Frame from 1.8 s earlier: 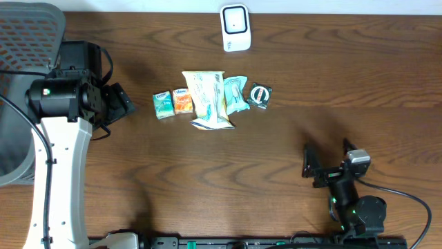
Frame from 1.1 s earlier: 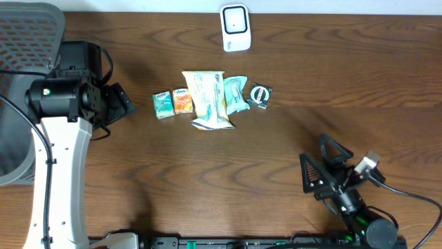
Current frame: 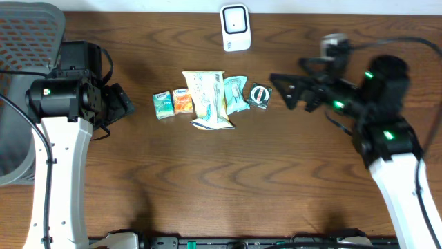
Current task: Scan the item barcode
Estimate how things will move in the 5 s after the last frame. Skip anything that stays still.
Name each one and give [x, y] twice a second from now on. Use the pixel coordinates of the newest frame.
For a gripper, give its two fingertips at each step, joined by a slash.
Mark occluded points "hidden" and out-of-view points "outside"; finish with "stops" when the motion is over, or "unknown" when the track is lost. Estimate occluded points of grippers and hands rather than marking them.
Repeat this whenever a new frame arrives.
small black packet with round label: [260, 95] [260, 95] [260, 95] [260, 95] [260, 95] [260, 95] [260, 95] [260, 96] [266, 99] [272, 103] [290, 108]
robot's right gripper: [269, 76]/[294, 63] [251, 99]/[272, 98] [230, 115]/[254, 110] [218, 116]/[246, 108] [216, 95]/[249, 89] [211, 93]/[242, 88] [208, 93]/[234, 89] [250, 89]/[264, 89] [251, 83]/[251, 83] [253, 98]/[253, 98] [287, 107]/[287, 107]

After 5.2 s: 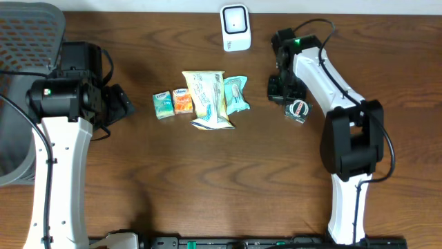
light teal wipes packet: [235, 95] [235, 95] [235, 95] [236, 95] [240, 95] [240, 95] [241, 96] [245, 100] [265, 102] [270, 107] [274, 111]
robot's right gripper: [279, 103]/[281, 103] [229, 93]/[255, 93] [231, 88]/[249, 88] [233, 98]/[245, 97] [238, 97]/[257, 97] [236, 87]/[262, 93] [237, 94]/[247, 97] [246, 101]/[246, 101] [276, 101]/[277, 101] [266, 106]/[269, 106] [253, 117]/[272, 111]

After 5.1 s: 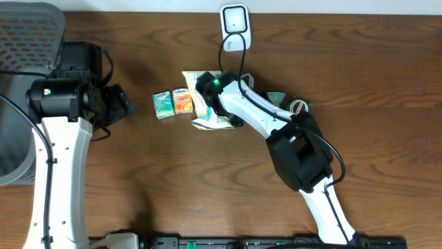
light teal wipes packet: [275, 111] [275, 111] [275, 111] [275, 111] [275, 111] [275, 111] [275, 112] [274, 112] [263, 113] [253, 115] [253, 115]
robot's right gripper: [251, 115]/[273, 107] [257, 109]/[282, 104] [262, 102]/[291, 104] [263, 93]/[289, 96] [265, 91]/[290, 94] [265, 89]/[291, 93] [275, 106]/[289, 107] [274, 119]/[285, 119] [251, 119]/[263, 118] [252, 121]/[279, 120] [252, 118]/[279, 120]

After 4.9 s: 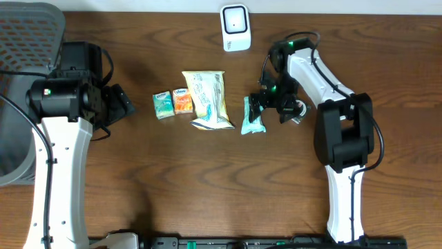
light teal wipes packet: [253, 115] [253, 115] [253, 115] [254, 115] [254, 115] [254, 115] [254, 115] [251, 115] [259, 110] hidden [274, 106]
robot's right gripper: [251, 120]/[279, 122] [257, 113]/[284, 116] [257, 109]/[282, 113] [265, 99]/[286, 107] [262, 97]/[281, 105] [260, 101]/[276, 108] [255, 111]/[265, 116] [255, 113]/[255, 113] [255, 113]/[255, 113] [280, 98]/[280, 98] [278, 102]/[278, 102]

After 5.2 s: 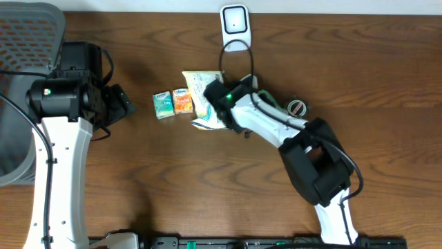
robot's right gripper: [268, 108]/[272, 106] [245, 110]/[259, 104] [267, 94]/[294, 89] [266, 98]/[287, 92] [266, 105]/[281, 101] [279, 102]/[279, 102] [265, 99]/[284, 94] [263, 100]/[284, 97] [267, 109]/[274, 108] [282, 95]/[283, 94] [281, 96]/[282, 96]

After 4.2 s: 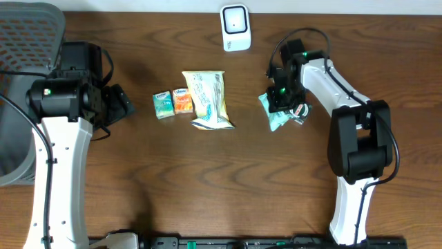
light teal wipes packet: [276, 111] [277, 108] [278, 106] [279, 105] [277, 108] [275, 107] [277, 112] [273, 116] [264, 120] stops
robot's right gripper: [273, 109]/[274, 109] [279, 91]/[281, 90] [284, 101]/[285, 101] [277, 107]/[282, 105] [279, 112]/[281, 112] [279, 107]/[279, 107] [276, 118]/[286, 112] [257, 126]/[265, 119] [254, 125]/[264, 119] [264, 108]/[264, 108] [261, 122]/[261, 122]

